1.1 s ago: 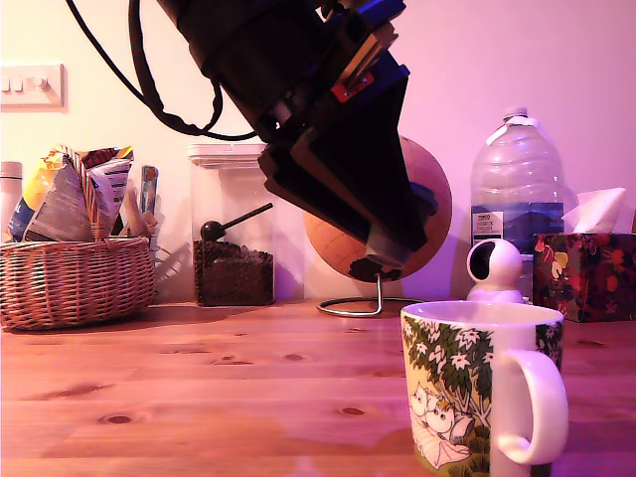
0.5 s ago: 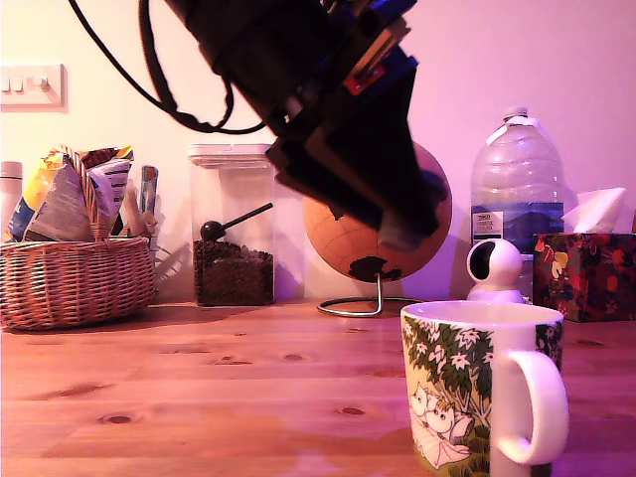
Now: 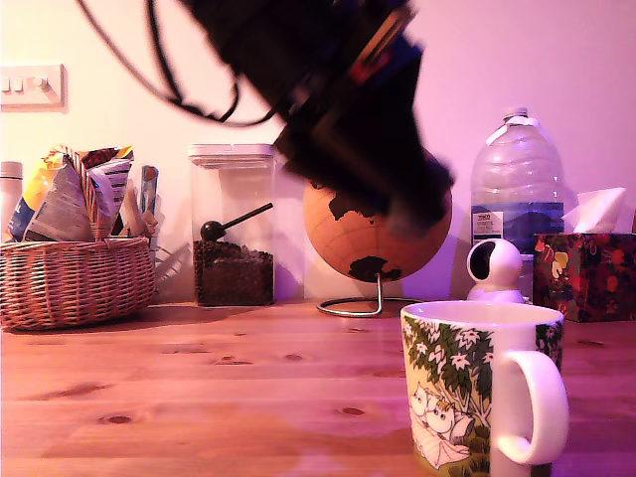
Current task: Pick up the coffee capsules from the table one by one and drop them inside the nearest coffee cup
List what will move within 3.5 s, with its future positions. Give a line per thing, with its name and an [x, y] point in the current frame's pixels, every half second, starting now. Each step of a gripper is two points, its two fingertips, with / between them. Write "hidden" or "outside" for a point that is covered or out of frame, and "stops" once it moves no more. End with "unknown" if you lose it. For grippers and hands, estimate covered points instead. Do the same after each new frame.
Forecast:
grey coffee capsule: [418, 199] [473, 248] [492, 268] [494, 268] hidden hidden hidden hidden
gripper: [417, 228]/[440, 221] [469, 276]/[496, 272] [489, 294]/[518, 292] [490, 294]/[519, 292] [466, 296]/[550, 290] [470, 238]/[529, 223] [365, 166]/[366, 165] [199, 190]/[199, 190]

